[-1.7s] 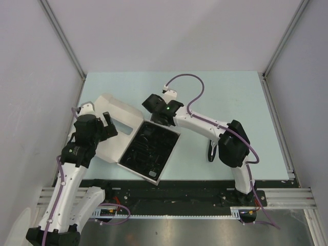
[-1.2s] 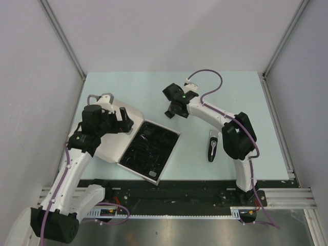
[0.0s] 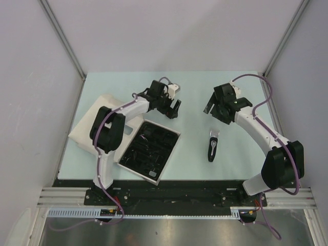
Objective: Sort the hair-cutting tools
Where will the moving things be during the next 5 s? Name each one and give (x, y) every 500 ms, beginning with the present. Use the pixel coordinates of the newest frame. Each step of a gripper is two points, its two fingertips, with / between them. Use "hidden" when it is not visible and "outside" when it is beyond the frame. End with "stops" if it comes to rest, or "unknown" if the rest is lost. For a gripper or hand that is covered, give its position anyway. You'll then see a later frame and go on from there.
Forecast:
small black comb attachment: (170, 114) (170, 114) (170, 114) (171, 114) (168, 110) (159, 118) (149, 131) stops
robot's left gripper: (166, 108)/(177, 116) (164, 111)/(175, 118) (167, 111)/(176, 118) (169, 112)/(175, 116) (166, 112)/(172, 115) (151, 115)/(159, 118) (143, 128)/(151, 131) (142, 128)/(149, 131) (143, 127)/(151, 131) (141, 126)/(152, 131) (142, 119)/(148, 122)
robot's right gripper: (208, 112)/(221, 119) (209, 113)/(222, 120) (209, 115)/(221, 121) (209, 115)/(222, 122) (208, 115)/(221, 121) (206, 114)/(218, 120) (203, 114)/(215, 121) stops

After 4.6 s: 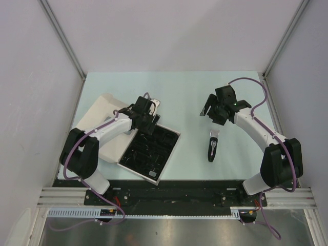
black and silver hair clipper: (213, 146) (213, 146) (213, 146) (213, 146) (213, 146) (208, 144) (187, 141) (166, 137) (157, 140) (153, 141) (153, 142)
robot's left gripper: (141, 126)/(152, 131) (142, 119)/(148, 122) (145, 130)/(147, 130) (147, 131)/(148, 131) (144, 127)/(148, 129) (140, 116)/(147, 118) (128, 106)/(138, 108) (111, 103)/(123, 104) (112, 105)/(123, 106) stops
robot's right gripper: (202, 114)/(213, 120) (202, 115)/(214, 121) (207, 130)/(219, 135) (207, 135)/(220, 140) (205, 142)/(218, 145) (209, 145)/(215, 147) (188, 133)/(195, 132) (163, 140)/(167, 135) (156, 145)/(159, 139) (152, 143)/(155, 137) (153, 146)/(156, 140)

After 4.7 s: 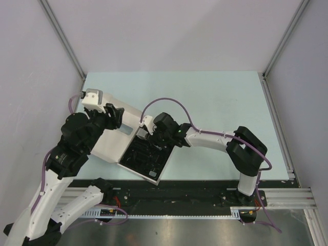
white cardboard kit box with hinged lid and black tray: (126, 139) (126, 139) (126, 139) (126, 139) (126, 139) (126, 139) (126, 139) (126, 139) (126, 139) (129, 137) (141, 132)
black and silver hair clipper: (153, 141) (153, 143) (153, 144) (154, 145) (154, 145) (154, 145) (154, 145) (154, 145) (154, 145) (157, 144) (164, 145)
small black comb attachment: hidden hidden hidden (148, 130) (148, 130) (148, 130) (148, 130) (148, 130) (148, 130) (151, 129) (162, 129)
robot's left gripper: (112, 106)/(123, 108) (110, 106)/(122, 107) (110, 106)/(122, 107) (107, 107)/(121, 108) (97, 129)/(113, 123) (104, 153)/(119, 142) (98, 157)/(113, 144) (92, 160)/(106, 146) (102, 157)/(109, 149) (107, 151)/(111, 148) (115, 141)/(115, 141)
robot's right gripper: (153, 145)/(156, 139) (153, 147)/(156, 141) (152, 148)/(156, 140) (152, 142)/(154, 138) (159, 121)/(166, 116) (148, 118)/(155, 113) (148, 119)/(155, 115) (149, 121)/(156, 117) (154, 117)/(160, 113) (159, 114)/(166, 110) (163, 113)/(171, 110)

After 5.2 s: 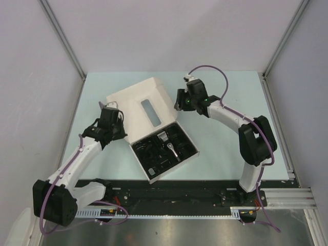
white cardboard kit box with hinged lid and black tray: (153, 129) (163, 125) (171, 121) (171, 122) (171, 122) (171, 126) (171, 131) (171, 136) stops
black and silver hair clipper: (170, 147) (174, 146) (177, 146) stops
small black comb attachment: (172, 130) (180, 132) (188, 133) stops
robot's left gripper: (123, 133)/(123, 133) (137, 119)/(137, 119) (144, 111)/(145, 111) (128, 103)/(141, 102) (131, 115)/(139, 111) (141, 104)/(148, 101) (142, 104)/(149, 101) (142, 107)/(150, 104) (137, 106)/(148, 103) (131, 109)/(144, 105) (129, 111)/(142, 107)
robot's right gripper: (176, 107)/(183, 107) (193, 105)/(200, 107) (207, 99)/(212, 102) (208, 111)/(211, 113) (199, 113)/(202, 116) (194, 107)/(197, 110) (193, 101)/(196, 103) (195, 103)/(202, 110) (199, 109)/(208, 119) (199, 107)/(206, 120) (205, 111)/(213, 120)

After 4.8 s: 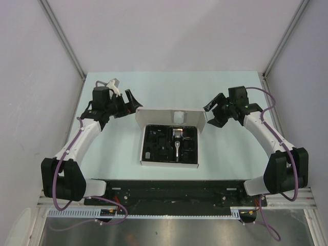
robot's left gripper: (129, 111)/(142, 107) (129, 111)/(142, 107) (129, 111)/(142, 107) (129, 112)/(142, 107) (129, 115)/(142, 111) (129, 117)/(142, 113) (125, 119)/(139, 114) (122, 123)/(135, 118) (128, 127)/(138, 125) (134, 129)/(140, 127) (135, 128)/(142, 127)
robot's right gripper: (201, 111)/(208, 121) (207, 118)/(211, 121) (201, 122)/(202, 123) (200, 124)/(201, 124) (204, 126)/(205, 126) (200, 118)/(201, 119) (196, 122)/(198, 123) (195, 123)/(197, 123) stops

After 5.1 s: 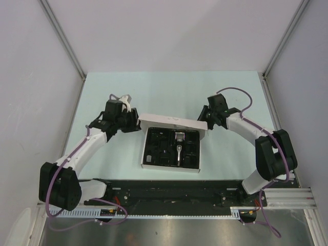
white cardboard kit box with hinged lid and black tray: (173, 143) (175, 144) (176, 145) (176, 145) (176, 145) (176, 145) (176, 146) (175, 150) (173, 154) stops
robot's left gripper: (137, 128)/(144, 127) (141, 127)/(148, 126) (141, 127)/(148, 126) (144, 127)/(149, 127) (143, 129)/(148, 128) (141, 134)/(147, 133) (139, 133)/(144, 133) (133, 131)/(139, 130) (132, 130)/(140, 128) (132, 133)/(141, 131) (140, 143)/(146, 141)
robot's right gripper: (194, 126)/(196, 127) (192, 127)/(194, 128) (210, 131)/(215, 135) (205, 141)/(210, 145) (205, 141)/(210, 144) (211, 131)/(216, 135) (196, 109)/(202, 110) (187, 126)/(192, 125) (187, 141)/(191, 140) (201, 130)/(208, 132) (207, 149)/(211, 150)

